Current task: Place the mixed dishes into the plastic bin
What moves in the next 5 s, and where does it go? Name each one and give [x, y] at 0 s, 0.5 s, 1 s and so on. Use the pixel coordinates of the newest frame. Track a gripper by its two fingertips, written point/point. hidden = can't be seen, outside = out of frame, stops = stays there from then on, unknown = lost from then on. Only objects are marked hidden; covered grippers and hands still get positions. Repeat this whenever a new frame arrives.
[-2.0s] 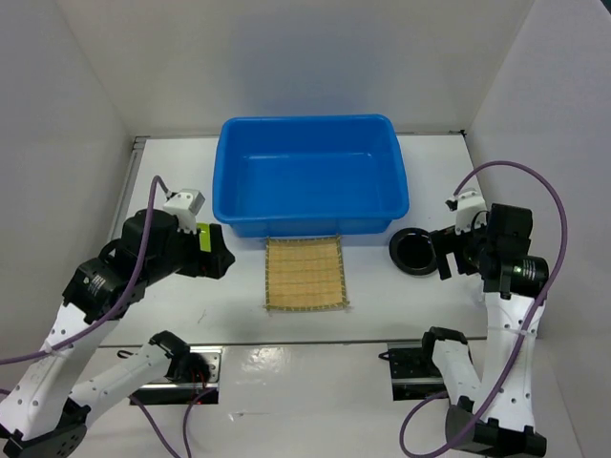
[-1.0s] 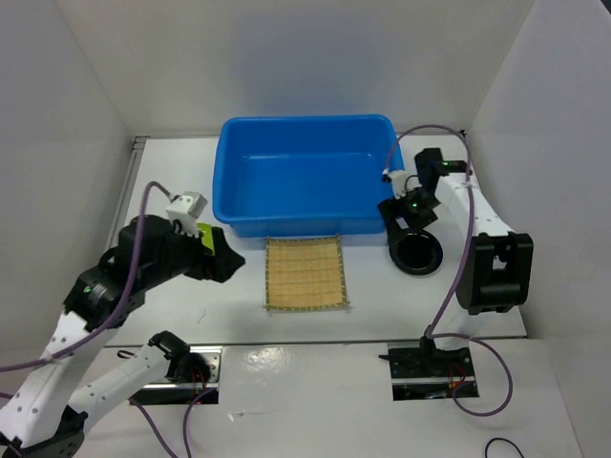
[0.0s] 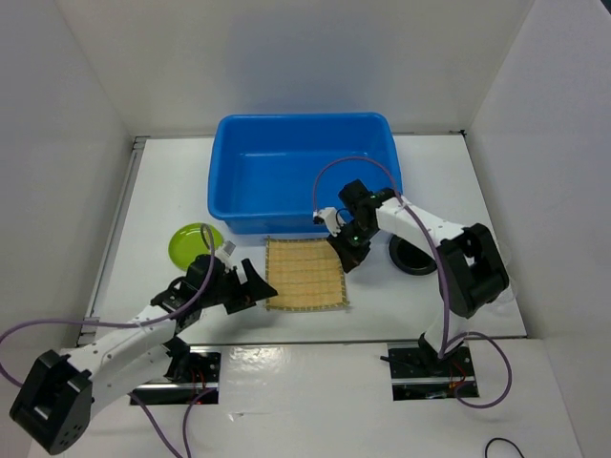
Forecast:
woven bamboo mat: [305, 274] [312, 272] [318, 270] [319, 267] [305, 249] [305, 172] [320, 162] [329, 174] [327, 180] stops
robot's left gripper: [256, 302]/[276, 292] [272, 292]/[291, 281] [288, 283]/[298, 276] [293, 281]/[293, 281] [276, 260]/[277, 260] [283, 185]/[283, 185] [299, 162]/[299, 162] [306, 181]/[307, 179] [264, 188]/[290, 178] [129, 203]/[153, 179] [157, 249]/[175, 225]
robot's right gripper: [345, 271]/[345, 271] [335, 289]/[335, 289] [332, 289]/[332, 289] [339, 284]/[339, 284] [403, 222]/[403, 222] [415, 216]/[415, 216] [424, 212]/[424, 212] [424, 212]/[426, 211] [410, 217]/[438, 207] stops

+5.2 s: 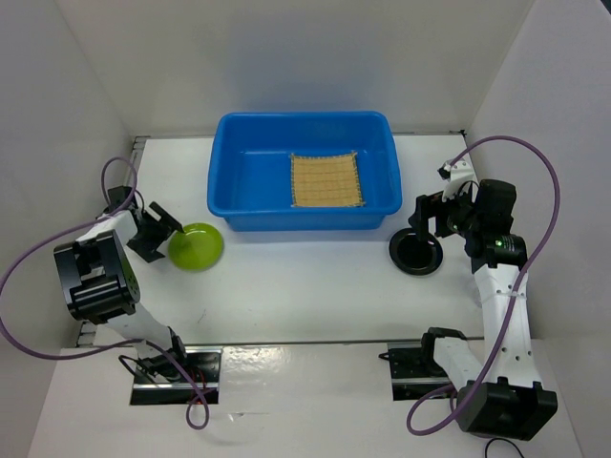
green plate: [197, 246] [197, 246] [207, 236] [194, 223] [187, 176] [235, 138] [280, 156] [326, 174] [334, 177] stops
robot's left gripper: [163, 254]/[182, 232] [168, 252]/[182, 237] [184, 243]/[186, 241] [176, 238]/[176, 238] [145, 195]/[145, 195] [242, 136]/[242, 136] [307, 132]/[307, 132] [310, 172]/[310, 172] [303, 177]/[325, 168] [300, 136]/[335, 137] [240, 187]/[276, 191]
robot's right gripper: [410, 218]/[439, 208] [411, 218]/[439, 208] [412, 218]/[441, 208] [412, 218]/[441, 209] [413, 218]/[442, 208] [417, 216]/[447, 208] [418, 216]/[448, 208] [418, 216]/[449, 208] [418, 217]/[448, 211] [411, 246]/[433, 247] [411, 241]/[435, 242]

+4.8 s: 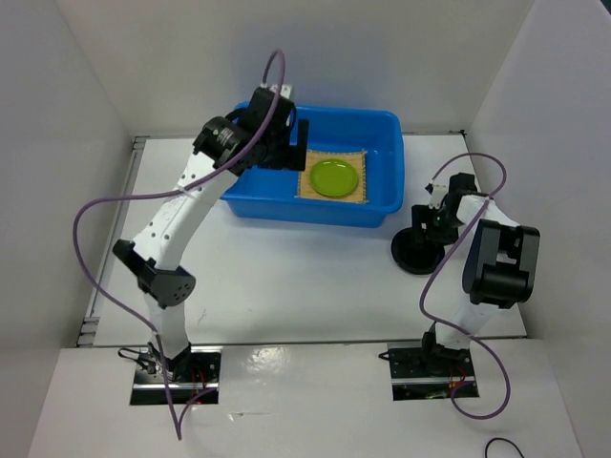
black plate: [418, 251] [418, 251] [416, 249] [411, 240] [454, 221] [437, 162] [363, 154] [327, 172] [330, 173] [333, 176] [334, 178]
robot's left gripper: [264, 159]/[300, 162] [186, 193]/[224, 192] [174, 216]/[211, 214] [182, 221]/[218, 220] [182, 221]/[218, 220] [185, 222]/[221, 221] [186, 225]/[221, 224] [186, 228]/[221, 227] [186, 228]/[221, 227] [195, 215]/[221, 213] [225, 172]/[225, 172]
robot's right gripper: [411, 245]/[434, 245] [419, 239]/[444, 239] [422, 244]/[438, 244] [431, 239]/[431, 239] [476, 208]/[476, 208] [456, 133]/[456, 133] [373, 129]/[373, 129] [341, 154]/[341, 154] [344, 157]/[351, 154] [363, 156]/[365, 155] [364, 214]/[364, 214]

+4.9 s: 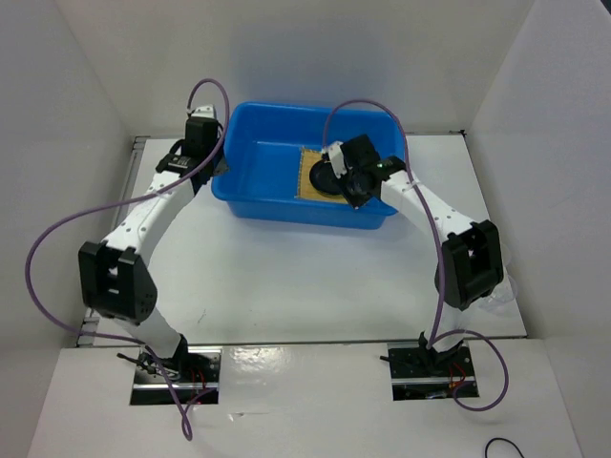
blue plastic bin: [309, 165] [313, 175] [312, 176] [311, 178] stops
woven bamboo mat: [332, 177] [333, 186] [332, 186] stops
clear plastic cup: [490, 258] hidden hidden [490, 258] hidden [391, 127] [309, 166] [268, 195] stops
robot's left gripper: [219, 165]/[219, 165] [233, 190]/[233, 190] [230, 196]/[230, 196] [227, 200]/[227, 200] [227, 207]/[227, 207] [232, 211]/[232, 211] [232, 211]/[232, 211] [229, 211]/[229, 211] [230, 211]/[230, 211] [236, 193]/[236, 193] [228, 205]/[229, 205]
robot's right gripper: [353, 202]/[353, 202] [381, 210]/[381, 210] [448, 233]/[462, 230] [472, 252]/[486, 249] [481, 259]/[481, 259] [417, 153]/[417, 153] [296, 182]/[296, 182] [271, 205]/[271, 205] [262, 210]/[269, 196] [286, 177]/[306, 151] [442, 179]/[475, 169]

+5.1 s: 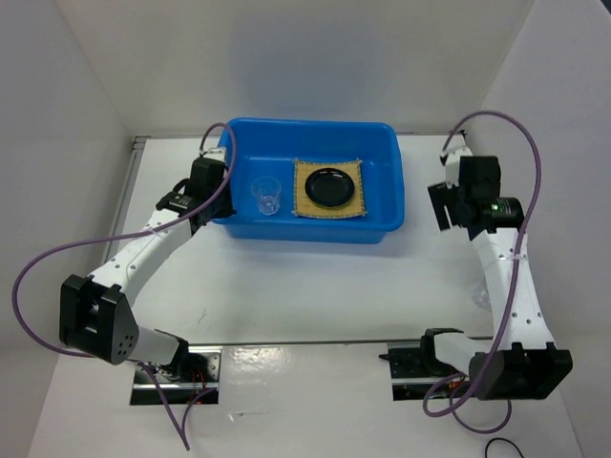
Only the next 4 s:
clear plastic cup: [495, 290] [495, 290] hidden [435, 170] [312, 192] [261, 196] hidden [239, 216] [242, 219]
robot's left gripper: [226, 206]/[229, 206] [201, 199]/[232, 195] [196, 198]/[229, 194] [191, 198]/[223, 192] [190, 200]/[223, 195] [182, 201]/[214, 194] [160, 211]/[192, 200] [125, 215]/[156, 192] [125, 215]/[157, 191]
robot's right gripper: [448, 218]/[480, 209] [485, 283]/[516, 280] [479, 292]/[487, 292] [425, 161]/[425, 161] [315, 178]/[315, 178] [263, 201]/[263, 201] [238, 204]/[238, 204] [233, 226]/[233, 226] [225, 228]/[233, 199]

